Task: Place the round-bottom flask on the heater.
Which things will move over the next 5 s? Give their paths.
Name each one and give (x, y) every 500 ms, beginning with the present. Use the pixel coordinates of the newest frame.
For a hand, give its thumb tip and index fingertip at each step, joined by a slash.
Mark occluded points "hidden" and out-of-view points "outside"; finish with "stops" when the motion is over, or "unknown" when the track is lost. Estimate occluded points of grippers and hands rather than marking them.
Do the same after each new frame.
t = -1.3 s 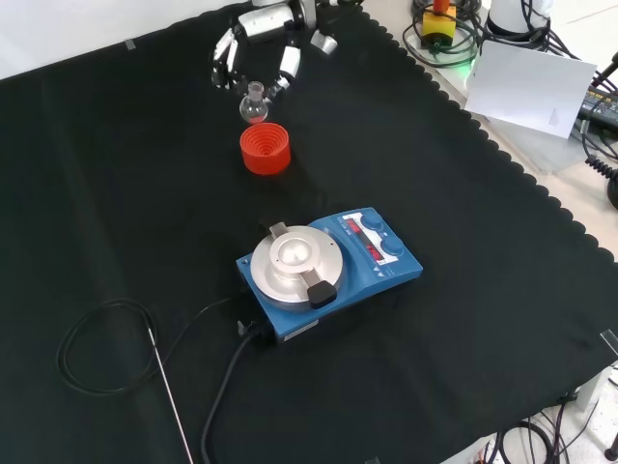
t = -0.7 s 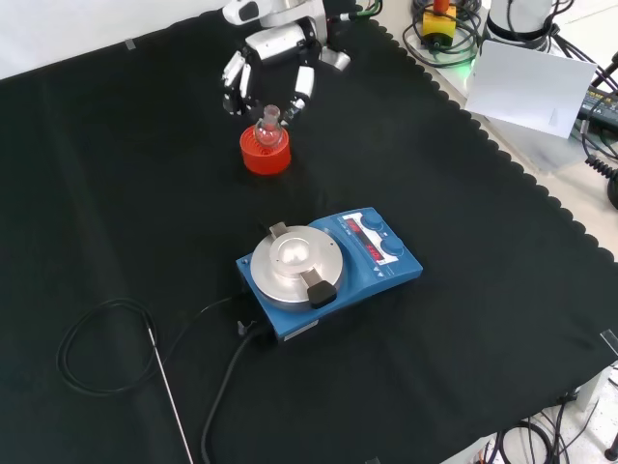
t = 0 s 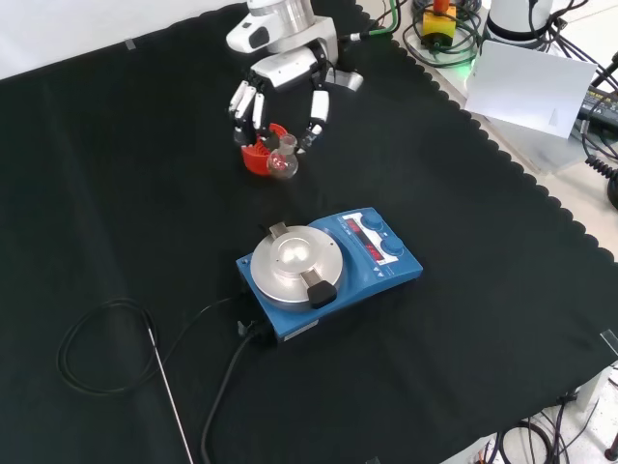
clear round-bottom flask: (283, 160) (280, 171) (278, 183) (279, 194) (287, 206) (292, 218) (297, 230) (300, 240) (296, 244) stops
five-fingered robot hand: (298, 152)/(276, 144) (295, 163)/(273, 156) (292, 174)/(269, 167) (294, 186)/(271, 179) (302, 198)/(279, 191) (308, 209)/(284, 204) (312, 220)/(288, 218) (315, 229)/(291, 229) (311, 231)/(286, 231) (306, 231)/(282, 232) (297, 221)/(271, 227)

